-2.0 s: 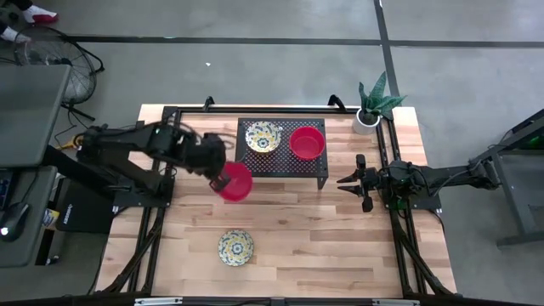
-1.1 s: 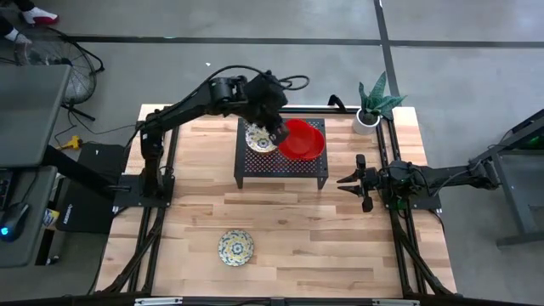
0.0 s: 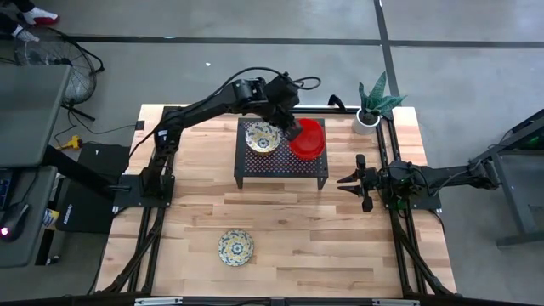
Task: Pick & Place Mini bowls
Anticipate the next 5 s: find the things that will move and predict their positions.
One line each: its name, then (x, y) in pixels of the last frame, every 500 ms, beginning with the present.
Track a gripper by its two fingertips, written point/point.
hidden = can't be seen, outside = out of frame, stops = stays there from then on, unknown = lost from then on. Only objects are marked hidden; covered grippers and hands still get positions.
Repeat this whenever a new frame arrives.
robot's left gripper: (294, 122)/(294, 122) (293, 122)/(293, 122) (293, 121)/(294, 123) (298, 115)/(301, 121) (308, 122)/(307, 123) (310, 123)/(310, 123) (307, 118)/(307, 118) (307, 124)/(307, 124) (304, 124)/(304, 124) (269, 147)/(269, 147) (245, 186)/(245, 186)

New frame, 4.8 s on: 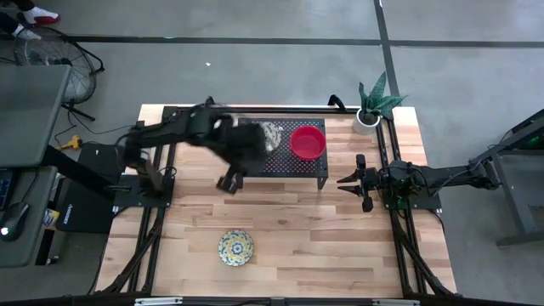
floral patterned mini bowl: (235, 247) (235, 247) (235, 247) (235, 247) (235, 247) (235, 247) (235, 247) (236, 248) (238, 241) (242, 215) (245, 180)
robot's left gripper: (256, 169)/(256, 169) (223, 207)/(223, 207) (215, 221)/(215, 221) (228, 230)/(228, 230) (232, 226)/(235, 232) (233, 232)/(235, 239) (231, 229)/(234, 236) (233, 233)/(233, 235) (236, 229)/(236, 230) (234, 193)/(234, 193) (239, 152)/(239, 152)

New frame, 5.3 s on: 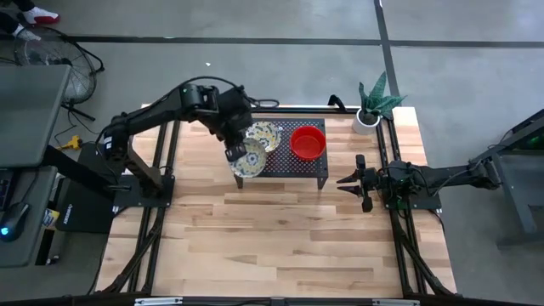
floral patterned mini bowl: (247, 158) (259, 139) (262, 129) (262, 133) stops
robot's left gripper: (243, 142)/(243, 142) (251, 121)/(251, 122) (250, 119)/(251, 119) (254, 123)/(254, 123) (252, 125)/(253, 126) (253, 123)/(255, 125) (250, 117)/(255, 121) (255, 111)/(256, 113) (253, 123)/(253, 123) (256, 136)/(256, 136) (257, 142)/(257, 142)

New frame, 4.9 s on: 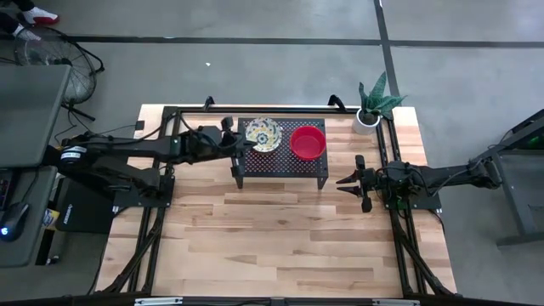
robot's left gripper: (257, 141)/(257, 141) (260, 133)/(260, 133) (257, 150)/(257, 150) (227, 157)/(227, 157) (208, 170)/(208, 170) (211, 175)/(211, 175) (213, 179)/(213, 179) stops

